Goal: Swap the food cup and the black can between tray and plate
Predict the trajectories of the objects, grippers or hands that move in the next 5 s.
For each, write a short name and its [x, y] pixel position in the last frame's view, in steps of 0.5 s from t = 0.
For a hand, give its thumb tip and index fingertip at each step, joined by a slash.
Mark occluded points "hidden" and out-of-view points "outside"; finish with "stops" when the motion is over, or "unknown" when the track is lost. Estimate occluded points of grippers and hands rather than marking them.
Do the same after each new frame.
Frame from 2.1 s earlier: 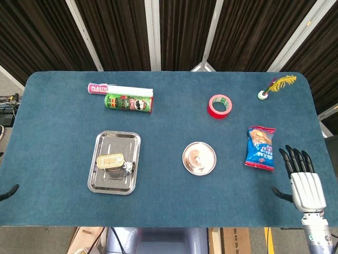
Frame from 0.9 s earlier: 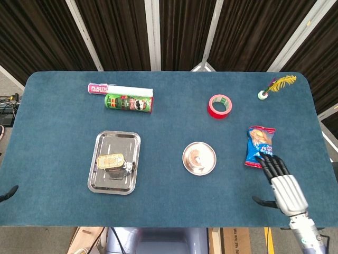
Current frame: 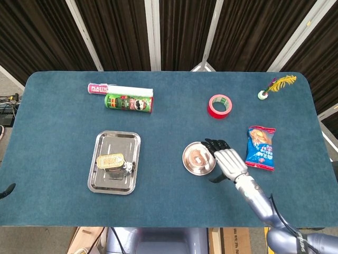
clear food cup with brown contents: [198, 158] [198, 158] [198, 158] [196, 157] [171, 149] [159, 149] stops
left robot hand: [15, 184]/[0, 152] [13, 183]/[0, 151] [13, 183]/[0, 151] [12, 182]/[0, 150] [11, 180]/[0, 149] [9, 179]/[0, 148] [12, 178]/[0, 147] [41, 178]/[31, 145] [85, 173]/[86, 141] [110, 175]/[115, 151] [111, 169]/[115, 150]
right robot hand: [210, 180]/[201, 142] [203, 173]/[194, 138] [199, 171]/[191, 145] [195, 168]/[190, 145] [172, 159]/[165, 133] [160, 159]/[151, 132] [170, 160]/[156, 125] [230, 185]/[227, 148] [256, 188]/[261, 150] [258, 187]/[264, 149] [258, 187]/[264, 149]

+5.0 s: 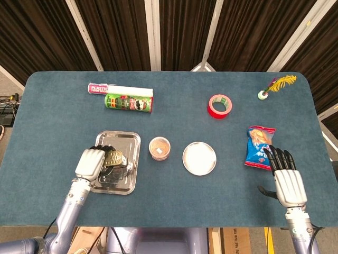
clear food cup with brown contents: [160, 149] [160, 149] [160, 149] [160, 149] [160, 149] [160, 149] [160, 149] [160, 149] [157, 146] [151, 141] [114, 151]
black can with gold lid: [111, 160] [133, 165] [154, 171] [162, 175] stops
left robot hand: [111, 169]/[115, 150] [130, 174]/[135, 154] [152, 179]/[158, 160] [154, 188]/[164, 163] [152, 182]/[160, 154] [152, 165]/[157, 134] [158, 162]/[164, 132] [159, 163]/[165, 135] [156, 160]/[161, 133] [151, 153]/[155, 128] [114, 162]/[117, 137]

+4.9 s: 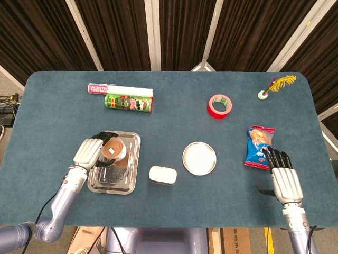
clear food cup with brown contents: [114, 149] [113, 157] stops
black can with gold lid: [163, 176] [163, 176] [163, 176] [163, 176] [163, 176] [163, 176] [163, 176] [162, 174] [162, 173] [167, 166] [190, 152]
left robot hand: [115, 160]/[118, 135] [111, 171]/[116, 143] [85, 172]/[83, 140] [45, 174]/[33, 142] [36, 179]/[24, 147] [36, 178]/[23, 147] [35, 177]/[21, 147] stops
right robot hand: [256, 187]/[262, 149] [257, 186]/[263, 148] [245, 186]/[249, 148] [214, 189]/[210, 151] [178, 200]/[166, 161] [174, 192]/[163, 158] [170, 186]/[164, 162] [167, 184]/[164, 161] [166, 184]/[165, 161] [173, 176]/[172, 152] [194, 162]/[194, 141]

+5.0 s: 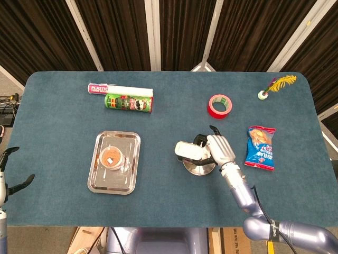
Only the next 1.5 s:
black can with gold lid: [190, 152] [195, 153] [196, 159] [197, 159]
right robot hand: [194, 162]/[194, 141] [200, 162]/[201, 143] [199, 166]/[199, 148] [206, 169]/[203, 133]

